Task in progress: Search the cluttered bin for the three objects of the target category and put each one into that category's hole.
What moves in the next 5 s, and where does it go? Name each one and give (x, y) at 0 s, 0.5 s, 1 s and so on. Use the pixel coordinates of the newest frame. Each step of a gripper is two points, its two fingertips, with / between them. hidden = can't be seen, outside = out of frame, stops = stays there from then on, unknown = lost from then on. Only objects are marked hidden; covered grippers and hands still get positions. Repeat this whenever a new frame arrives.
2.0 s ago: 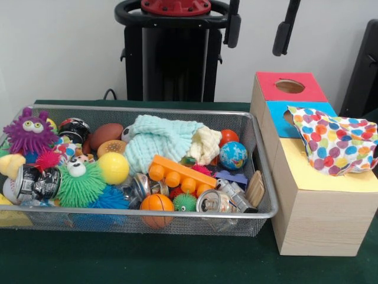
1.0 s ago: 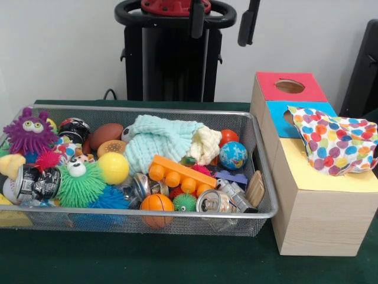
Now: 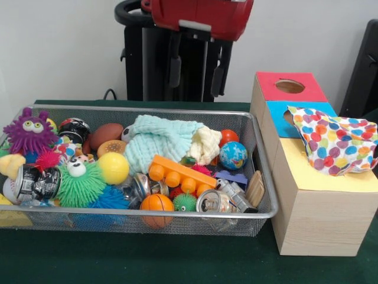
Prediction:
gripper: (203, 92)/(171, 85) (188, 112)/(156, 106) (162, 122)/(132, 116) (154, 128)/(125, 122) (155, 138)/(127, 134) (159, 138)/(133, 135) (161, 131)/(136, 130) (150, 114)/(125, 114) (144, 93)/(119, 94) (138, 97)/(113, 97) (140, 120)/(116, 120)

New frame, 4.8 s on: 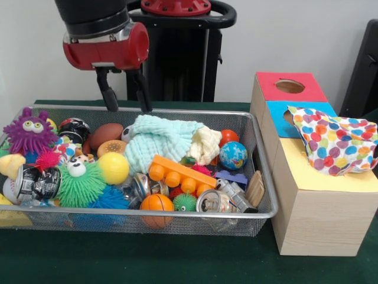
gripper: (139, 113)/(114, 113) (140, 128)/(116, 128) (137, 126)/(113, 126) (109, 112)/(84, 115) (58, 102)/(32, 107) (43, 122)/(13, 124) (85, 123)/(52, 124) (102, 121)/(70, 123) (105, 133)/(75, 136) (111, 141)/(83, 144) (92, 135)/(65, 138)

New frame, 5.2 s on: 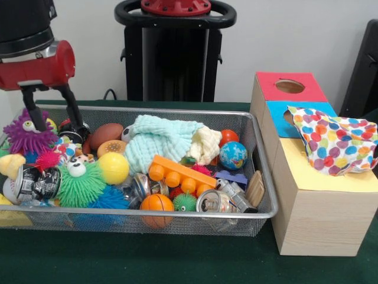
gripper: (67, 127)/(41, 130) (58, 125)/(29, 125) (89, 129)/(58, 129) (114, 169)/(87, 171) (132, 190)/(109, 193) (125, 187)/(101, 190) (98, 173)/(73, 175) (56, 138)/(30, 139) (31, 73)/(4, 70) (40, 9)/(13, 6) outside

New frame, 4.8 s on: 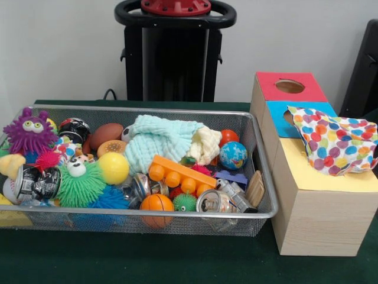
gripper: outside outside outside outside (134, 63)/(106, 64) (150, 121)/(125, 124) (137, 142)/(116, 146) (122, 142)/(100, 146) (128, 142)/(106, 146) (128, 142)/(106, 145) (129, 139)/(106, 143)

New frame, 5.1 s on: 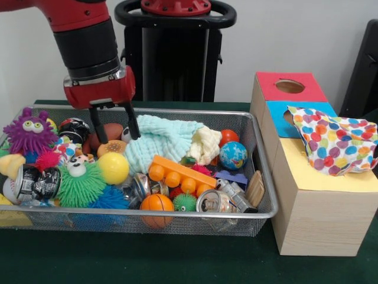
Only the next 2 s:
gripper: (130, 139)/(107, 143) (134, 137)/(111, 142) (137, 143)/(115, 149) (154, 145)/(132, 152) (153, 117)/(129, 124)

